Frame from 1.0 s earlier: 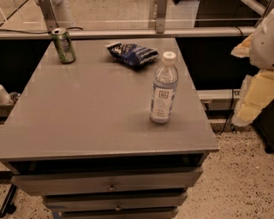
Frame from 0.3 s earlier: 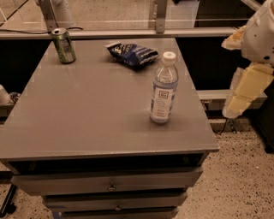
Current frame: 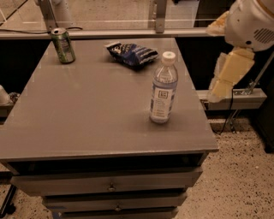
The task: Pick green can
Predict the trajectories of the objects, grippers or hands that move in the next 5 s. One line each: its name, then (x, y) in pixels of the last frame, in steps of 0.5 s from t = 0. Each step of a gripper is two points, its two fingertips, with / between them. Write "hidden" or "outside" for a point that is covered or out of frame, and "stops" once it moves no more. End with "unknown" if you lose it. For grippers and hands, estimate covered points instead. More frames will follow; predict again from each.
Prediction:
clear plastic water bottle: (164, 90) (164, 90) (164, 90) (164, 90) (164, 90) (164, 90) (164, 90) (164, 90) (164, 90) (172, 85) hidden
robot gripper with yellow fingers: (213, 100)/(208, 31) (192, 78)/(187, 13) (168, 62)/(169, 3) (134, 59)/(148, 2) (96, 71)/(126, 9) (85, 80)/(117, 19) (73, 88)/(109, 29) (70, 98)/(107, 42) (83, 112)/(119, 59) (85, 100)/(120, 55) (72, 86)/(105, 43)

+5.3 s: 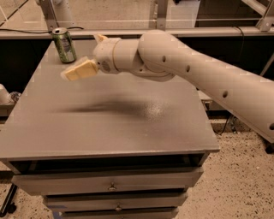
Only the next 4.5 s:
green can: (64, 46) (64, 46) (64, 46) (64, 46) (64, 46) (64, 45) (66, 43) (64, 43) (60, 39) (56, 36)
robot gripper with yellow fingers: (63, 76)/(95, 36) (62, 74)/(96, 37) (61, 71)/(96, 38) (56, 64)/(91, 35) (51, 57)/(85, 32) (50, 54)/(77, 33) (57, 48)/(69, 38) (55, 48)/(68, 37) (50, 45)/(64, 34) (46, 42)/(61, 30)

